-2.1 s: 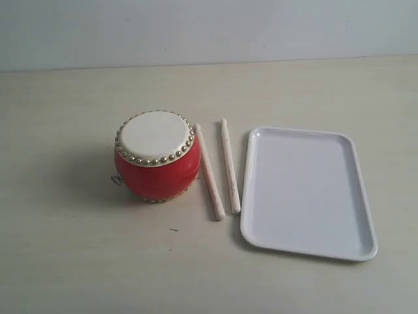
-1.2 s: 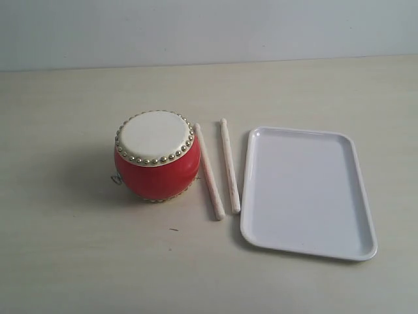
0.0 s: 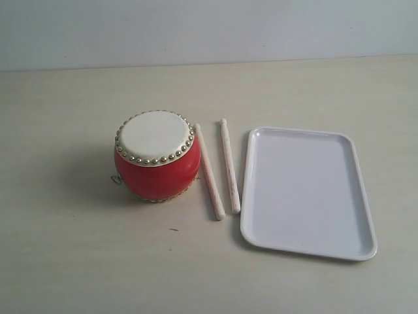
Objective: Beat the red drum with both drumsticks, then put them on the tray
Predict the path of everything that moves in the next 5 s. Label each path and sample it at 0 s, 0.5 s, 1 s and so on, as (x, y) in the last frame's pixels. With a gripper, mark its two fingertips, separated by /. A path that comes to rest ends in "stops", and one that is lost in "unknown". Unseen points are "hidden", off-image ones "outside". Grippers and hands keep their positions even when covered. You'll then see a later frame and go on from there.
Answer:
robot's right gripper: outside outside (351, 55)/(351, 55) (236, 157)/(236, 157) (218, 177)/(226, 174) (201, 192)/(219, 185) (205, 194)/(223, 187) (206, 195)/(224, 189) (202, 201)/(225, 193) (203, 204)/(226, 197) (202, 204)/(225, 197)

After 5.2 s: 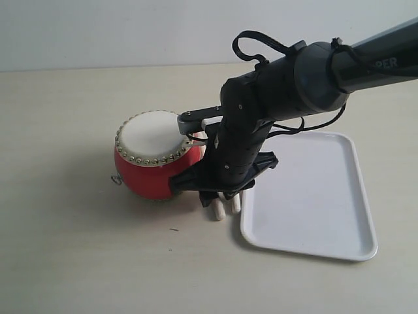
wooden drumstick: (209, 171) (209, 171) (209, 171) (209, 171) (209, 171) (209, 171) (209, 171) (211, 164) (240, 135) (303, 93) (347, 72)
robot's right gripper: (201, 203)/(225, 196) (201, 203)/(225, 197) (203, 206)/(227, 201) (203, 205)/(226, 200) (207, 205)/(224, 202) (207, 208)/(227, 203) (206, 207)/(226, 203) (211, 205)/(222, 203) (220, 164)/(231, 162) (303, 123)/(316, 120) (370, 139)/(385, 135)

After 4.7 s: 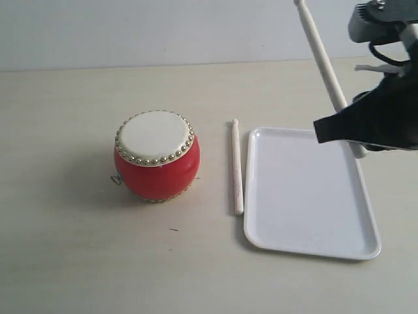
wooden drumstick: (329, 76) (360, 69) (364, 70) hidden hidden hidden hidden (410, 72) (356, 86) (295, 100) (248, 118)
robot's left gripper: outside outside outside (182, 126)/(195, 128) (228, 153)/(252, 154) (230, 156)/(259, 156) (235, 140)/(265, 144) (248, 94)/(256, 96) (217, 108)/(217, 108) (237, 117)/(238, 117) (230, 161)/(234, 161)
robot's right gripper: (342, 131)/(356, 128) (379, 137)/(394, 133) (380, 139)/(395, 134) outside outside outside outside outside (346, 159)/(357, 159) (282, 175)/(292, 174) (253, 192)/(262, 190)

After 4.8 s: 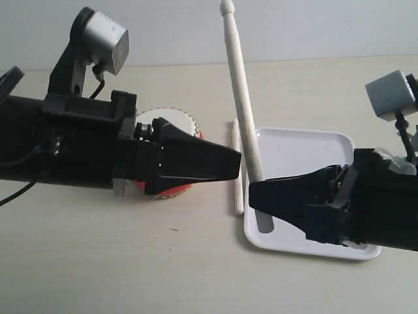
wooden drumstick: (246, 117) (251, 120) (257, 126) (226, 125) (210, 140) (198, 153) (191, 154) (187, 150) (184, 146) (179, 139) (173, 129)
robot's left gripper: (244, 164)/(245, 164) (213, 157)/(244, 156) (195, 157)/(231, 144) (206, 136)/(244, 121) (197, 157)/(234, 141) (189, 153)/(226, 136) (195, 156)/(231, 139) (195, 161)/(232, 143) (192, 176)/(228, 159) (192, 173)/(223, 158) (201, 168)/(210, 163)
robot's right gripper: (248, 196)/(257, 193) (251, 193)/(260, 192) (251, 191)/(260, 193) (218, 192)/(228, 194) (206, 200)/(216, 203) (197, 206)/(207, 208) (190, 215)/(200, 217) (190, 209)/(200, 211) (184, 195)/(194, 196) (172, 190)/(183, 191) (172, 189)/(182, 190)

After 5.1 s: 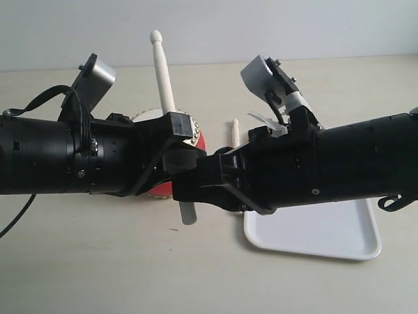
wooden drumstick: (172, 128) (153, 109) (127, 87) (55, 90) (26, 88) (26, 92) (28, 96) (28, 96) (27, 95) (26, 95) (22, 89)
robot's left gripper: (201, 168)/(210, 163) (183, 146)/(192, 140) (165, 129)/(173, 123) (95, 134)/(102, 129) (73, 121)/(80, 116) (79, 127)/(85, 123) (79, 131)/(86, 127) (79, 133)/(86, 129) (79, 133)/(85, 130) (78, 133)/(85, 129) (72, 125)/(79, 121)
robot's right gripper: (172, 189)/(182, 190) (161, 173)/(185, 177) (187, 196)/(216, 192) (264, 129)/(296, 126) (229, 160)/(258, 160) (235, 164)/(263, 162) (231, 174)/(259, 172) (222, 168)/(250, 167) (218, 174)/(245, 174) (216, 175)/(243, 175) (217, 173)/(245, 171)

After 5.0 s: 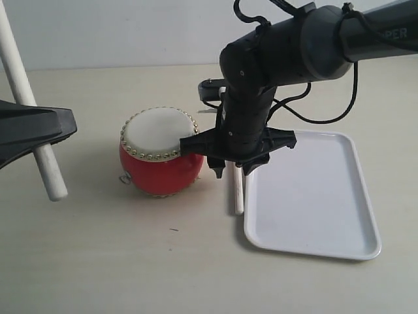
wooden drumstick: (22, 89) (16, 85) (14, 83) (14, 83) (14, 83) (14, 82) (14, 82) (16, 84) (41, 124) (39, 166) (19, 182)
wooden drumstick: (237, 167) (237, 167) (237, 167) (237, 167) (237, 167) (237, 167) (234, 167) (235, 154) (258, 71) (279, 142) (269, 182)
robot's left gripper: (72, 125)/(79, 121) (65, 118)/(72, 114) (64, 118)/(71, 113) (64, 118)/(72, 113) (66, 117)/(73, 112) (66, 116)/(73, 111) (66, 116)/(73, 111) (66, 116)/(72, 110) (73, 172)/(81, 173) (35, 220)/(44, 224) outside
robot's right gripper: (217, 174)/(245, 172) (220, 182)/(248, 178) (223, 180)/(250, 173) (216, 189)/(243, 185) (215, 188)/(243, 186) (215, 193)/(243, 191) (222, 201)/(244, 199) (230, 191)/(241, 190) (277, 107)/(290, 103) (309, 196)/(321, 190) (307, 236)/(316, 227)

